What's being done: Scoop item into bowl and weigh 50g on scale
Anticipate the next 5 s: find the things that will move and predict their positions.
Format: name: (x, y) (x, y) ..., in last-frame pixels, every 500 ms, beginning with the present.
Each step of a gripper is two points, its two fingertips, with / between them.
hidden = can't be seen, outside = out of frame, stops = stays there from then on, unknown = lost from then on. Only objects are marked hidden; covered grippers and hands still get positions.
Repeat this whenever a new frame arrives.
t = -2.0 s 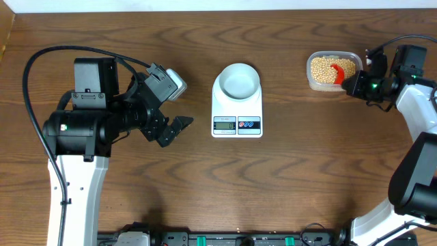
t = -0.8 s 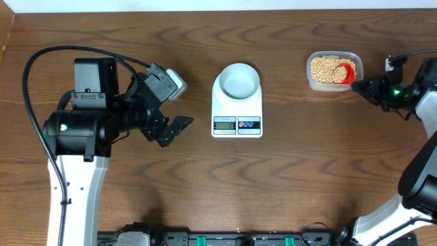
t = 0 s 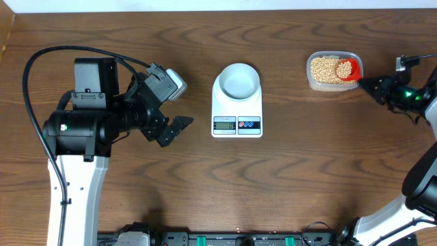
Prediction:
red measuring scoop: (349, 70) (353, 67) (349, 63) (320, 59) (282, 59) (259, 61) (257, 61) (258, 61) (255, 62) (251, 64) (251, 64)
robot's right gripper: (360, 81)/(360, 81) (367, 80)/(367, 80) (366, 76)/(366, 76) (332, 69)/(332, 69) (297, 69)/(297, 69) (275, 71)/(275, 71) (272, 72)/(272, 72) (273, 71)/(273, 71) (273, 72)/(273, 72) (267, 74)/(267, 74) (267, 74)/(267, 74)

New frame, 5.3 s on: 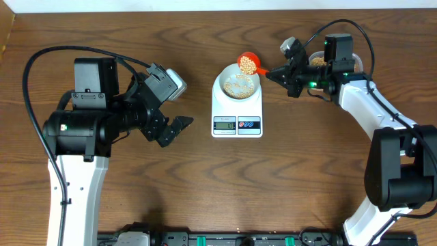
red measuring scoop: (251, 64) (249, 63) (249, 63) (249, 63) (249, 62) (249, 61) (248, 61) (247, 61) (256, 49) (292, 28) (338, 42)
robot's right gripper: (267, 74)/(267, 74) (266, 73)/(266, 73) (266, 73)/(266, 73) (266, 73)/(266, 73) (267, 72)/(267, 72) (267, 71)/(267, 71) (266, 72)/(266, 72) (266, 71)/(266, 71) (268, 64)/(268, 64) (310, 37)/(310, 37) (346, 65)/(346, 65)

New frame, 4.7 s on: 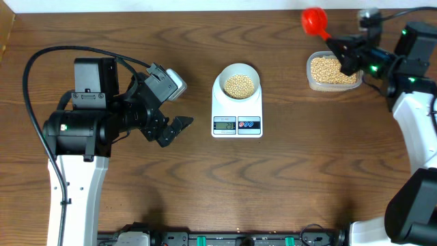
red measuring scoop: (316, 23) (352, 55) hidden hidden hidden hidden hidden hidden hidden hidden hidden
robot's right gripper: (329, 43)/(329, 43) (362, 73)/(362, 73) (357, 78)/(357, 78) (346, 79)/(346, 79) (351, 78)/(351, 78) (350, 88)/(350, 88) (340, 88)/(340, 88) (340, 87)/(340, 87) (341, 85)/(341, 85) (348, 76)/(348, 76) (352, 77)/(352, 77)

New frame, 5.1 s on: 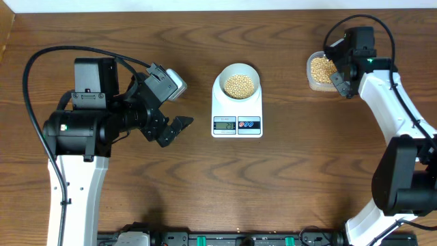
red measuring scoop: hidden hidden (340, 68) (342, 72) (336, 73) (339, 73) (345, 70) (349, 66) (341, 60) (302, 54) (275, 52)
robot's right gripper: (352, 77)/(352, 77) (339, 82)/(339, 82) (341, 82)/(341, 82) (345, 82)/(345, 82) (337, 83)/(337, 83) (346, 83)/(346, 83) (355, 79)/(355, 79) (359, 77)/(359, 77) (357, 72)/(357, 72) (320, 60)/(320, 60) (277, 65)/(277, 65)

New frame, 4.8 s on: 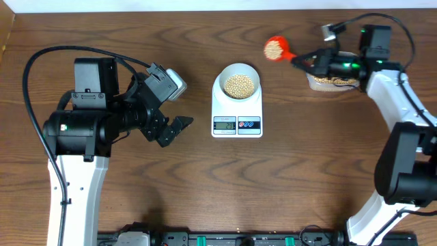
red measuring scoop: (279, 50) (269, 55) (259, 59) (253, 62) (252, 61) stops
robot's right gripper: (291, 61)/(291, 61) (270, 70)/(270, 70) (269, 72)/(269, 72) stops

